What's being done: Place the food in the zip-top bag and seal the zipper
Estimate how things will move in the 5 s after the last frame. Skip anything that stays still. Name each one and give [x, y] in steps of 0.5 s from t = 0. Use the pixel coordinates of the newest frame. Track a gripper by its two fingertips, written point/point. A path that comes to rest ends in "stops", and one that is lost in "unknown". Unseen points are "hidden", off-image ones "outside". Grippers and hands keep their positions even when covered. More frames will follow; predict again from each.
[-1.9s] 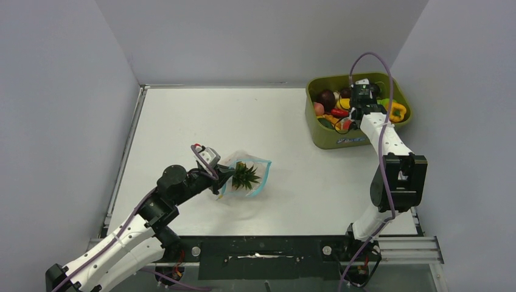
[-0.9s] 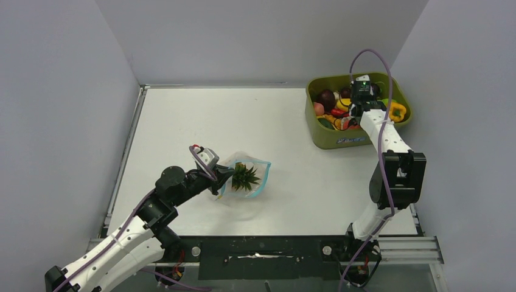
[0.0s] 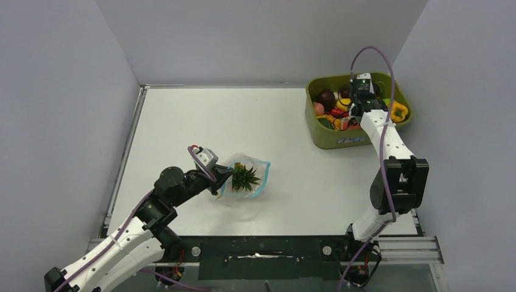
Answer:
toy pineapple with green leaves: [241, 177] [240, 177] [240, 177] [240, 173] [239, 172] [240, 172] [241, 175] [237, 176] [238, 174] [236, 174] [226, 174]
orange toy carrot: hidden hidden hidden [335, 106] [301, 127] [277, 153] [258, 160] [252, 156] [262, 151] [265, 167] [251, 178]
robot's left gripper: [234, 169]/[234, 169] [234, 169]/[234, 169] [233, 168]/[233, 168] [233, 160]/[233, 160] [232, 156]/[232, 156] [234, 154]/[234, 154] [237, 157]/[237, 157] stops
robot's right gripper: [372, 117]/[374, 117] [371, 108]/[374, 108] [360, 104]/[363, 104] [342, 113]/[345, 112] [315, 133]/[317, 131] [297, 154]/[298, 152] [274, 158]/[275, 157] [262, 153]/[264, 152] [275, 148]/[277, 147] [276, 163]/[277, 161] [258, 171]/[260, 170]

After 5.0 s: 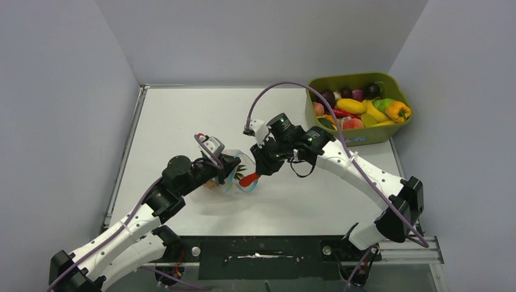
clear zip-top bag with blue zipper: [232, 173] [236, 172] [234, 173] [237, 173] [242, 172] [242, 170] [241, 170] [242, 169] [241, 169] [223, 153] [224, 158]
toy pineapple with green leaves: [226, 174] [230, 172] [228, 174] [232, 175] [239, 176] [241, 176] [242, 174] [243, 173] [244, 173] [224, 157] [221, 160]
orange toy carrot: [250, 179] [260, 168] [246, 171] [244, 170] [243, 170] [235, 173] [228, 184] [228, 188] [228, 188] [208, 176] [206, 170]
robot's left gripper: [240, 159]/[240, 159] [239, 159]/[239, 159] [240, 160]/[240, 160] [240, 160]/[240, 160] [242, 158]/[242, 158] [241, 154]/[241, 154] [238, 153]/[238, 153] [237, 152]/[237, 152] [236, 152]/[236, 152] [215, 135]/[215, 135] [229, 166]/[229, 166]
robot's right gripper: [258, 171]/[259, 169] [269, 163]/[270, 161] [257, 168]/[259, 166] [256, 163]/[257, 161] [247, 169]/[248, 167] [240, 163]/[242, 162] [244, 162]/[254, 156] [259, 157]/[271, 154] [266, 161]/[267, 160] [242, 138]/[242, 138] [253, 148]/[254, 148]

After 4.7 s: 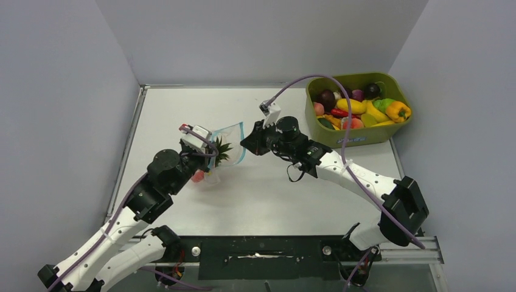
clear zip-top bag with blue zipper: [219, 153] [228, 162] [236, 171] stops
toy pineapple with green leaves: [217, 156] [225, 163] [234, 171] stops
orange toy carrot: [199, 173] [211, 168] [223, 162] [221, 164] [220, 166] [218, 167] [216, 168] [215, 170] [213, 174] [212, 178] [212, 182]
dark red toy apple: [327, 99] hidden hidden [327, 99] [327, 99] [327, 99] [326, 99] [326, 98] [327, 98] [333, 96] [337, 95]
robot's left gripper: [216, 143]/[216, 143] [232, 164]/[232, 164] [235, 168]/[235, 168] [236, 172]/[236, 172] [236, 172]/[236, 172] [235, 171]/[235, 171] [234, 170]/[234, 170] [233, 169]/[233, 169] stops
robot's right gripper: [243, 142]/[243, 142] [257, 149]/[264, 147] [295, 111]/[313, 110] [333, 101]/[352, 101] [327, 97]/[345, 95] [320, 92]/[338, 88] [318, 98]/[334, 94] [319, 98]/[332, 94] [321, 99]/[335, 95] [329, 95]/[344, 93] [335, 92]/[352, 91]

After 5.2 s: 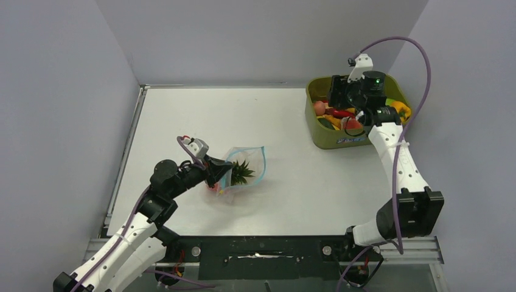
dark red toy apple: [337, 95] [299, 119] [257, 146] [244, 155] [244, 158] [247, 161] [251, 164] [252, 169] [251, 169] [247, 167] [246, 168]
robot's left gripper: [232, 163]/[232, 163] [233, 160]/[233, 160] [233, 158]/[233, 158] [233, 158]/[233, 158] [234, 158]/[234, 158] [233, 158]/[233, 158] [233, 158]/[233, 158] [233, 158]/[233, 158] [233, 157]/[233, 157] [232, 156]/[232, 156] [233, 152]/[233, 152]
robot's right gripper: [330, 94]/[347, 93] [293, 120]/[308, 113] [252, 150]/[263, 138] [239, 159]/[250, 148] [239, 163]/[251, 152] [238, 160]/[251, 150] [247, 161]/[264, 148] [260, 154]/[269, 150] [265, 159]/[265, 159] [263, 141]/[263, 141] [265, 140]/[265, 140]

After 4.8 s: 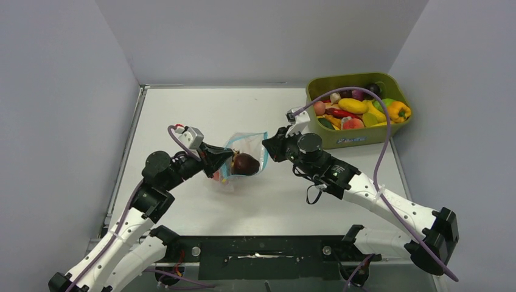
clear zip-top bag with blue zipper: [239, 162] [239, 168] [239, 173] stops
orange toy carrot: [218, 175] [216, 180] [215, 184] stops
dark red toy apple: [245, 165] [248, 173] [250, 179] [250, 181] [250, 182] stops
robot's left gripper: [232, 150]/[232, 150] [234, 154]/[234, 154] [234, 158]/[234, 158] [233, 162]/[233, 162] stops
robot's right gripper: [265, 141]/[265, 141] [265, 146]/[266, 145] [259, 148]/[271, 145] [285, 133]/[303, 128] [333, 106]/[351, 103] [351, 110]/[366, 105] [352, 103]/[368, 94] [349, 107]/[364, 95] [349, 109]/[357, 101] [350, 109]/[359, 101] [354, 103]/[364, 95]

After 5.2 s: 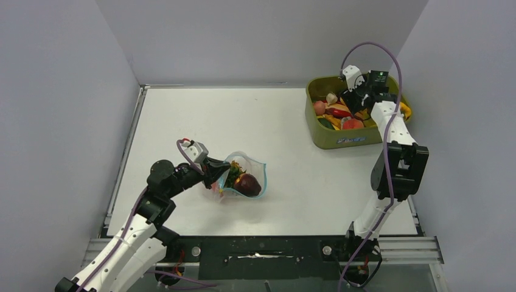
clear zip-top bag with blue zipper: [239, 177] [239, 175] [238, 173] [237, 173] [235, 173] [233, 173] [229, 175] [224, 176] [223, 176] [228, 175] [236, 173]
toy pineapple with green leaves: [229, 175] [230, 174] [229, 173] [228, 173] [226, 174] [224, 175] [221, 176] [215, 178] [213, 178] [219, 177] [228, 175]
orange toy carrot: [215, 186] [215, 185] [214, 183] [213, 182] [211, 183] [210, 185] [210, 187] [207, 190] [206, 192] [210, 191] [216, 190]
dark red toy apple: [248, 185] [249, 183] [248, 181] [247, 180] [246, 179] [245, 177] [242, 174] [241, 174] [241, 174] [245, 176] [252, 178]
yellow toy mango: [352, 102] [337, 96] [302, 115] [263, 146] [244, 160] [238, 162] [237, 163] [238, 163] [242, 160] [245, 157] [246, 156]
robot's right gripper: [350, 105]/[360, 97] [339, 100]/[351, 92] [301, 122]/[311, 111] [260, 155]/[266, 140] [242, 169]/[248, 154] [243, 168]/[248, 154] [246, 165]/[252, 151] [245, 166]/[251, 153] [242, 167]/[248, 155] [250, 162]/[257, 150] [245, 164]/[252, 152]

